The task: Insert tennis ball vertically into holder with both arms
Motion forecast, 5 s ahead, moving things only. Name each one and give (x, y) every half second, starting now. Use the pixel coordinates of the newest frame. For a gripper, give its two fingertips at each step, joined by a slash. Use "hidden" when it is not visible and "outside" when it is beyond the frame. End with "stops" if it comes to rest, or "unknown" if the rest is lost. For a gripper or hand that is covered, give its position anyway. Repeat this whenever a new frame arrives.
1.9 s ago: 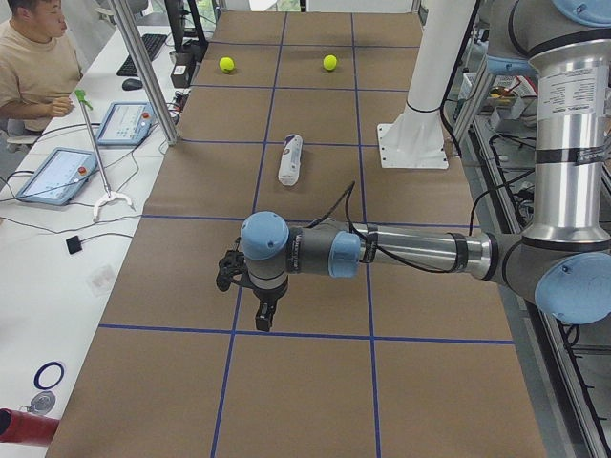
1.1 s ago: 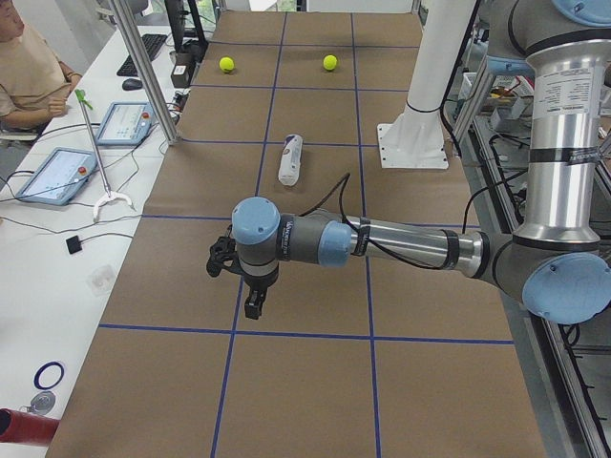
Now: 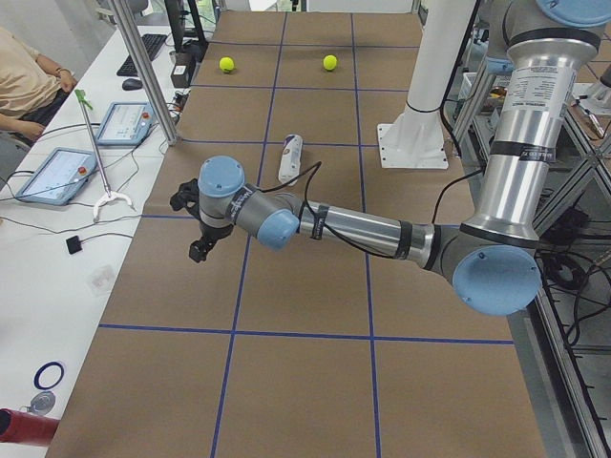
robot's left gripper: (203, 259)/(227, 235) (202, 192)/(228, 180) (228, 154)/(252, 148) (259, 140)/(282, 136) (270, 129)/(292, 131) (277, 131)/(299, 135) (276, 135)/(297, 140) stops

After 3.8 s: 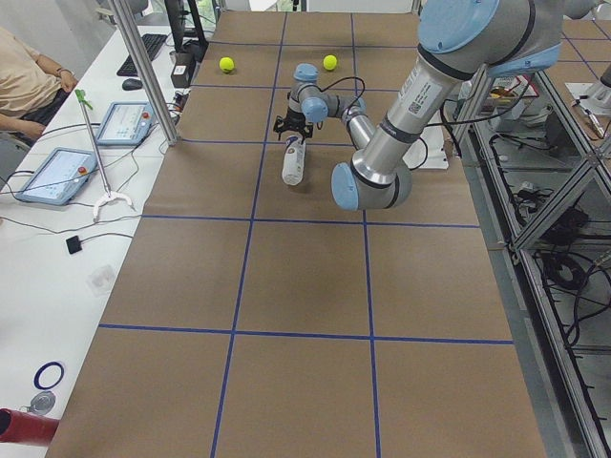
clear tennis ball can: (294, 160) (294, 160) (294, 160) (294, 159) (296, 160) (298, 160) (300, 160) (300, 160) (301, 159) (301, 158) (299, 146)

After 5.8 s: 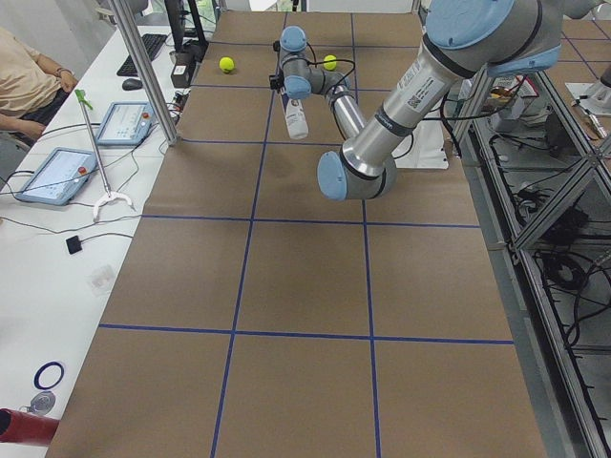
clear tennis ball can: (294, 114) hidden hidden (281, 87) (284, 104) (285, 109) stops
robot's left gripper: (279, 90)/(296, 88) (279, 61)/(297, 60) (271, 59)/(289, 59) (269, 72)/(286, 70) (274, 89)/(291, 87) stops
robot's right gripper: (295, 12)/(294, 3) (295, 12)/(294, 3) (295, 12)/(294, 3) (295, 12)/(293, 3) (294, 12)/(293, 3) (292, 13)/(294, 6) (302, 29)/(305, 23) (316, 42)/(319, 35) (322, 57)/(325, 48) (328, 61)/(330, 51) (331, 67)/(333, 56)

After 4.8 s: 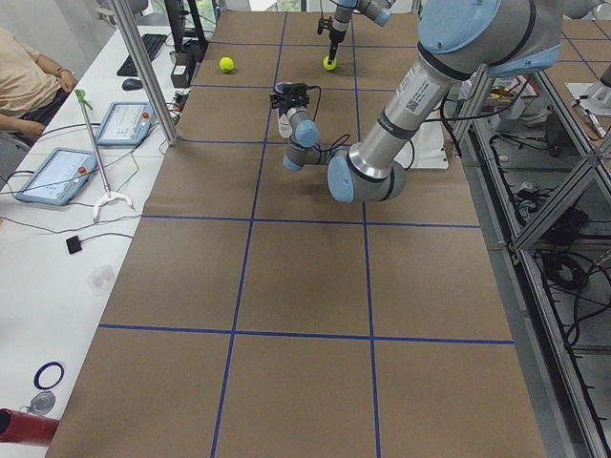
yellow tennis ball: (329, 63) (329, 62) (326, 62) (315, 60) (299, 54) (286, 49) (284, 53) (283, 61) (284, 74) (284, 88) (284, 91)
robot's right gripper: (330, 66)/(332, 55) (331, 69)/(333, 58) (328, 70)/(329, 63) (311, 66)/(313, 60) (289, 64)/(293, 58) (286, 55)/(291, 50) (282, 60)/(288, 55) (281, 74)/(287, 68) (284, 84)/(289, 77) (284, 85)/(291, 76) (283, 82)/(292, 72)

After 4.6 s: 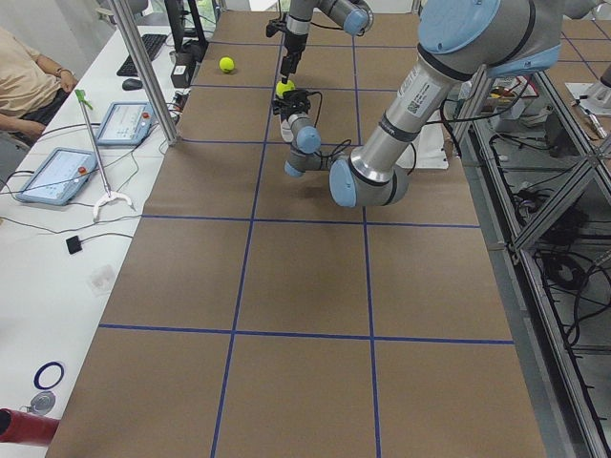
robot's right gripper: (284, 85)/(292, 76) (283, 81)/(291, 71) (279, 77)/(288, 67) (277, 74)/(285, 64) (276, 73)/(285, 64) (283, 81)/(288, 76) (291, 89)/(291, 88) (290, 93)/(290, 93) (290, 86)/(290, 86) (285, 83)/(285, 83) (283, 91)/(283, 91)

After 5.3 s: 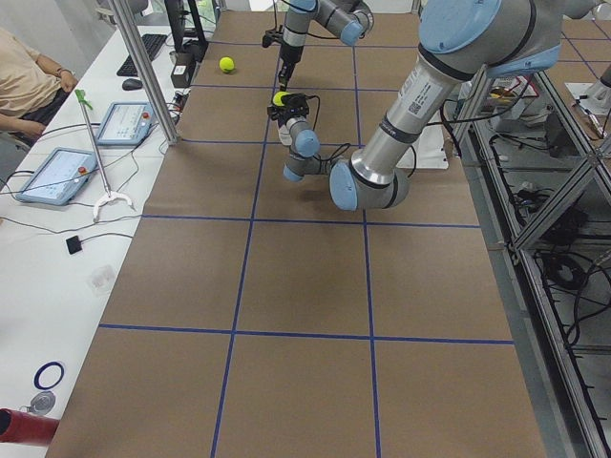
yellow tennis ball: (282, 100) (285, 119) (287, 133) stops
yellow tennis ball: (226, 65) (226, 65) (226, 65) (226, 65) (226, 65) (226, 65) (226, 65) (226, 64) (225, 62) (225, 58) (227, 53)
robot's right gripper: (283, 93)/(283, 93) (281, 77)/(281, 77) (260, 45)/(265, 40) (249, 22)/(251, 13) (235, 35)/(235, 26) (234, 51)/(234, 41) (230, 65)/(230, 53) (231, 72)/(231, 59) (231, 71)/(231, 62) (226, 64)/(226, 56) (226, 57)/(226, 49)

